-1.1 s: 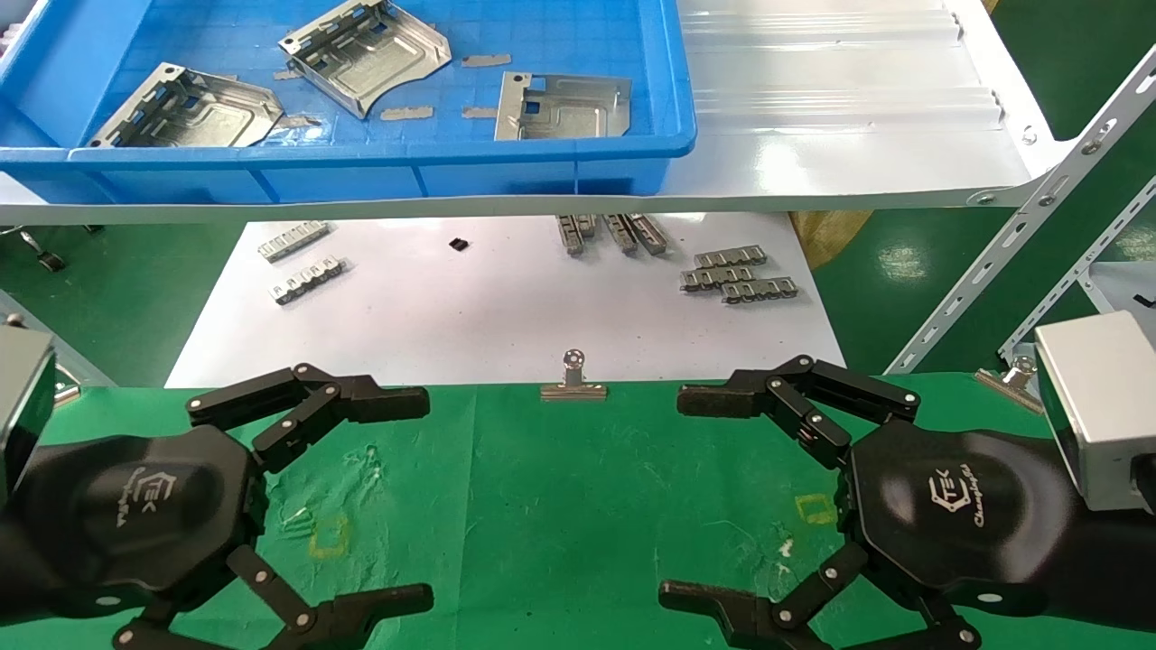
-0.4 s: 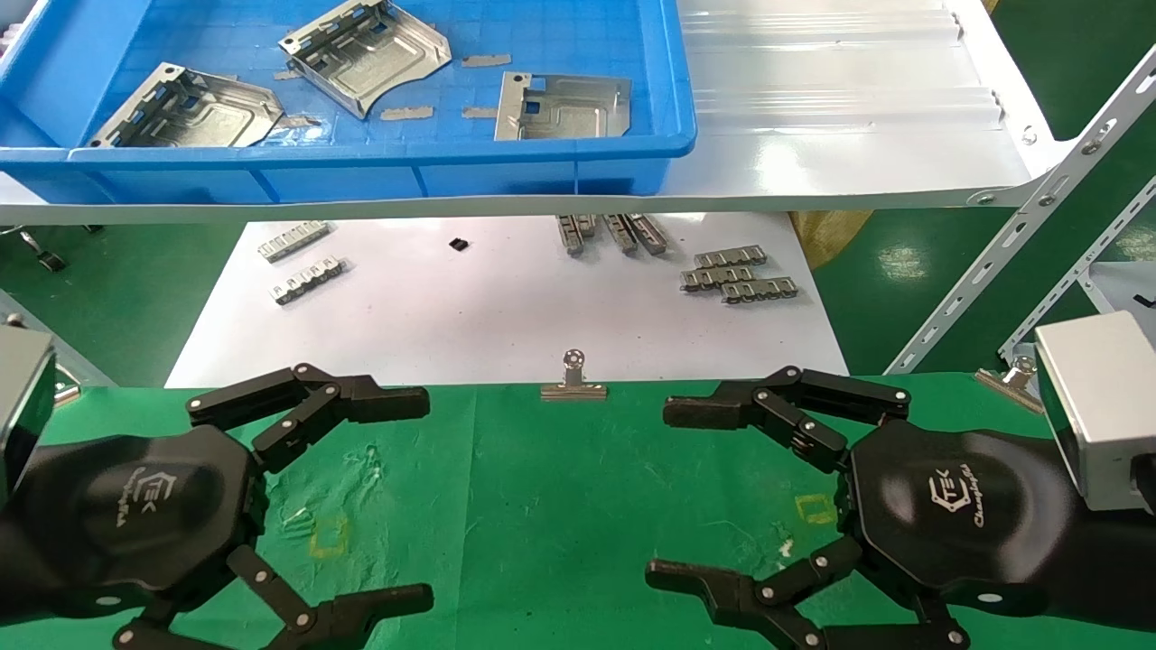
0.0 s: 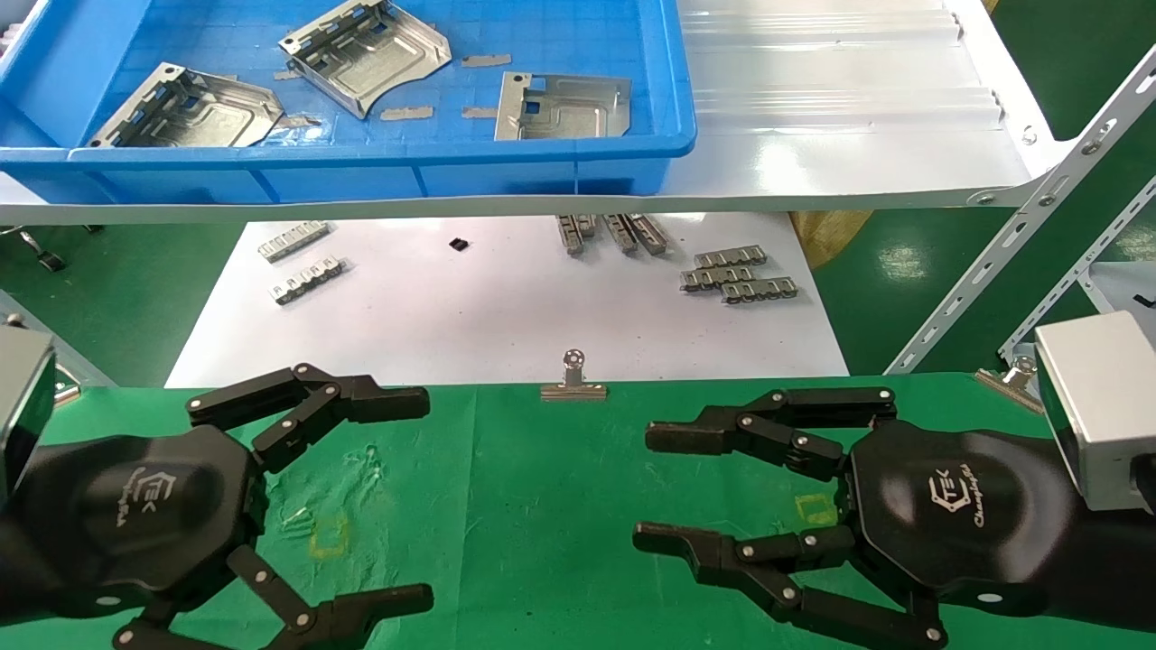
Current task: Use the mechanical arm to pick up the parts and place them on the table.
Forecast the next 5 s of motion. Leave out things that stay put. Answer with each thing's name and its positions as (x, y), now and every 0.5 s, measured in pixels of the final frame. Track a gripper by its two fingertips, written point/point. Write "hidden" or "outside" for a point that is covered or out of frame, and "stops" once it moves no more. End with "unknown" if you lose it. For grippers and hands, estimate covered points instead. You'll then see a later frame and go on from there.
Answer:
silver stamped metal bracket: (368, 52) (368, 52) (368, 52) (368, 52) (368, 52) (374, 39) (397, 32) (453, 135) (399, 427) (360, 491) (330, 527)
robot's left gripper: (425, 577)/(423, 418) (425, 485)/(417, 334) (409, 20)/outside (366, 8)/outside (357, 37)/outside (345, 28)/(315, 5) outside (433, 25)/(427, 9) (405, 335)/(404, 319) (349, 490)/(352, 477) (329, 495)/(332, 483)
robot's right gripper: (712, 533)/(714, 440) (703, 497)/(703, 468) (702, 486)/(702, 478) (702, 486)/(702, 479) (702, 486)/(702, 479) (702, 488)/(702, 477) (704, 508)/(706, 458) (718, 545)/(720, 431) (731, 565)/(731, 419) stops

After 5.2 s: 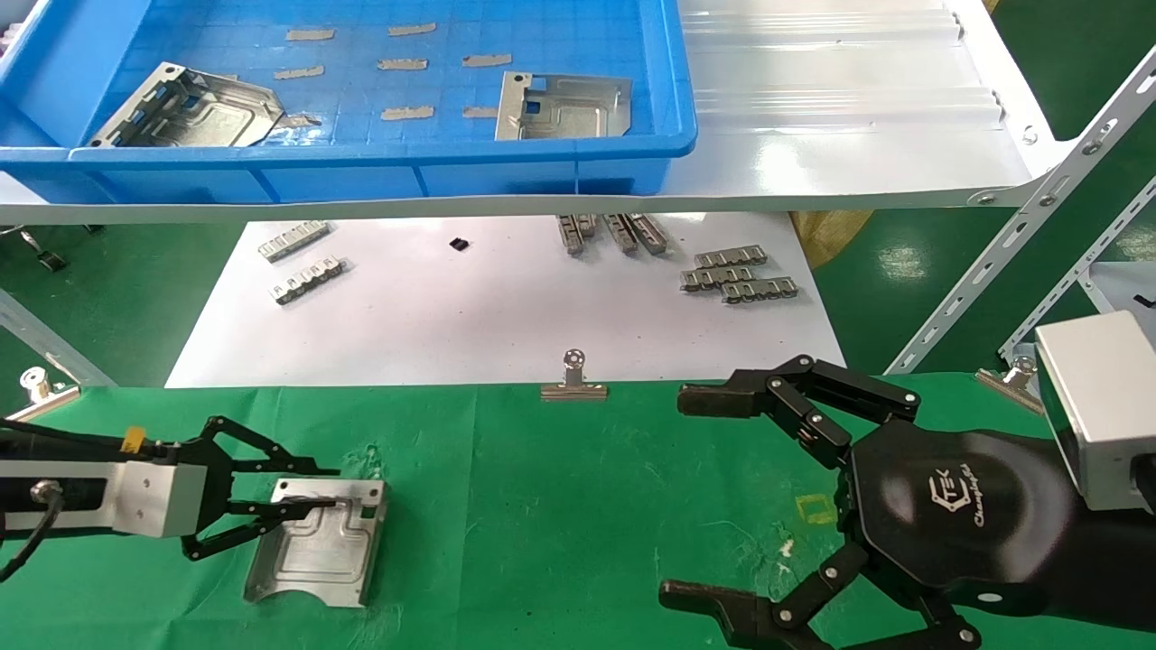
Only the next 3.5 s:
robot's left gripper: (332, 494)/(334, 479) (329, 492)/(331, 455) (333, 509)/(333, 437) (371, 501)/(364, 408) (401, 497)/(390, 391) (419, 519)/(409, 393) (425, 582)/(424, 421) (425, 585)/(424, 422)

